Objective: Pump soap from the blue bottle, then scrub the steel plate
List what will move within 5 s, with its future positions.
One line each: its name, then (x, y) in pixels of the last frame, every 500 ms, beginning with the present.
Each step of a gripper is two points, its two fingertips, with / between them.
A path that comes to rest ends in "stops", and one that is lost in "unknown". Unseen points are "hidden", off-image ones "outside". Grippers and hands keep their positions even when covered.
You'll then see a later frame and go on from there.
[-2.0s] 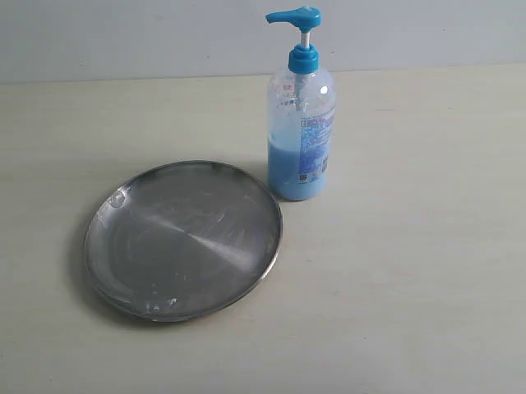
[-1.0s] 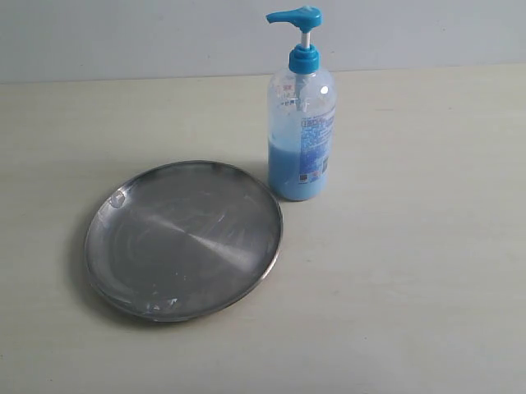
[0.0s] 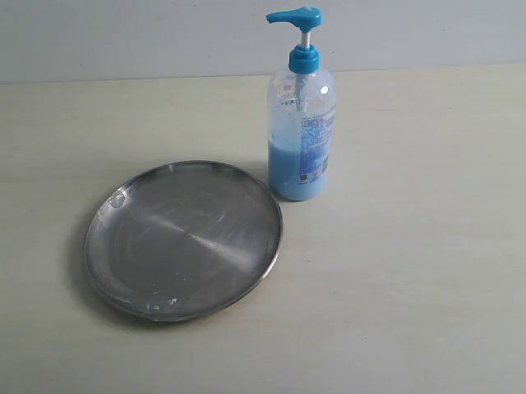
robot's right gripper: outside outside outside (505, 99)/(510, 98) (435, 129)/(436, 128) (439, 133)/(440, 133) (411, 143)/(411, 143) (363, 162)/(366, 160) (306, 171)/(364, 134) (286, 152)/(344, 117) (270, 135)/(339, 110)

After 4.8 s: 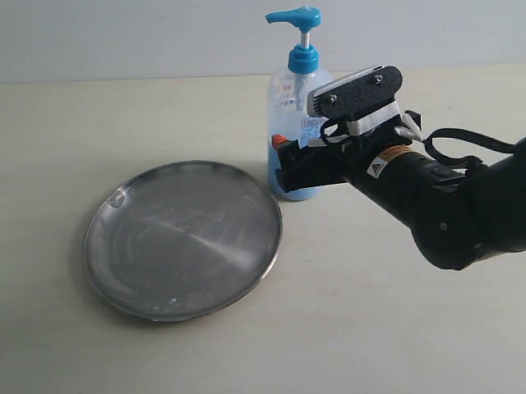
blue soap pump bottle: (301, 123) (301, 123) (301, 123) (293, 116) (282, 117) (267, 121) (254, 125) (253, 125) (252, 121) (252, 118) (252, 116)
robot's right gripper: (277, 141)/(344, 112) (269, 137)/(337, 118) (262, 120)/(327, 110) (265, 113)/(322, 97) (253, 118)/(307, 94) (237, 131)/(285, 94) (232, 137)/(276, 94) (228, 137)/(272, 95) (227, 131)/(274, 91) (227, 128)/(274, 89) (227, 127)/(275, 88)

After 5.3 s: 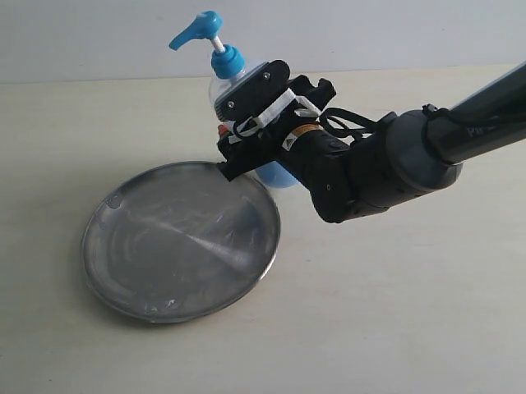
robot's left gripper: outside outside outside outside outside outside (62, 43)/(63, 43) outside outside (242, 3)/(243, 3) (229, 3)/(230, 3)

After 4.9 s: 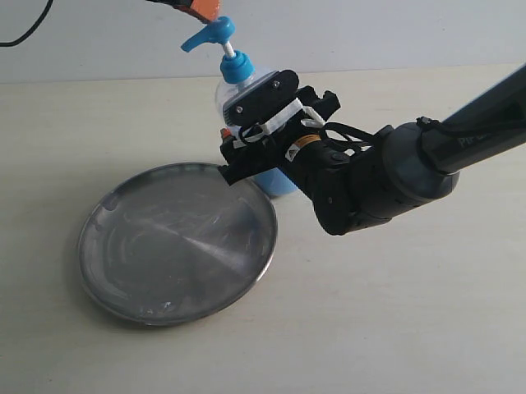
blue soap pump bottle: (256, 123) (255, 123) (255, 123) (256, 122) (257, 122) (260, 122) (263, 122) (260, 122) (260, 121) (265, 120) (281, 117)
robot's left gripper: (229, 2)/(230, 2) (233, 7)/(234, 7) (233, 11)/(234, 11) (235, 17)/(236, 17) (239, 21)/(239, 21) (240, 37)/(241, 37) (238, 43)/(239, 43) (224, 14)/(224, 14) outside outside outside
robot's right gripper: (229, 130)/(279, 96) (229, 131)/(278, 96) (228, 131)/(277, 96) (228, 131)/(278, 96) (229, 130)/(279, 96) (230, 130)/(280, 96) (236, 127)/(287, 94) (237, 127)/(287, 93) (234, 127)/(284, 94) (238, 124)/(290, 93) (251, 115)/(306, 94)

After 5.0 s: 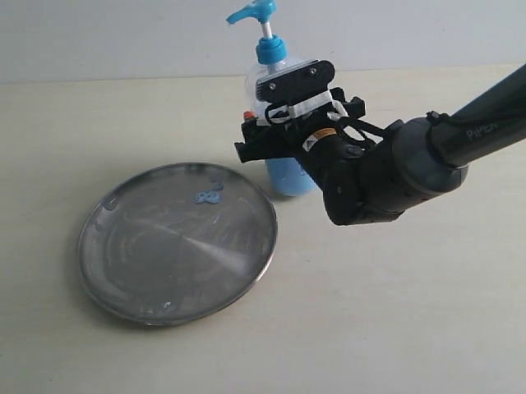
blue soap pump bottle: (281, 117) (311, 113) (312, 113) (317, 113) stops
robot's left gripper: outside outside outside outside outside outside outside outside outside (23, 102)/(25, 102) (79, 155)/(80, 155)
robot's right gripper: (251, 115)/(306, 94) (277, 102)/(335, 94) (279, 100)/(336, 92) (276, 98)/(343, 84) (272, 78)/(342, 63) (264, 49)/(339, 27) (272, 49)/(351, 23) (256, 105)/(299, 80) (394, 171)/(395, 170) (423, 173)/(423, 172) (505, 129)/(506, 129)

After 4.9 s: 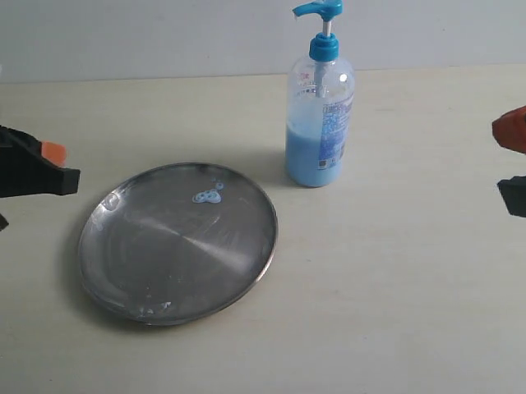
robot's left gripper: (73, 147)/(74, 148) (111, 194)/(112, 194) (235, 177)/(235, 177) (240, 169)/(241, 170) (231, 187)/(232, 187) (221, 185)/(222, 185) (203, 192)/(203, 192) (220, 199)/(221, 199) (246, 186)/(246, 186) (207, 180)/(207, 180) (202, 196)/(203, 196)
robot's right gripper: (497, 127)/(498, 126) outside outside outside outside stops

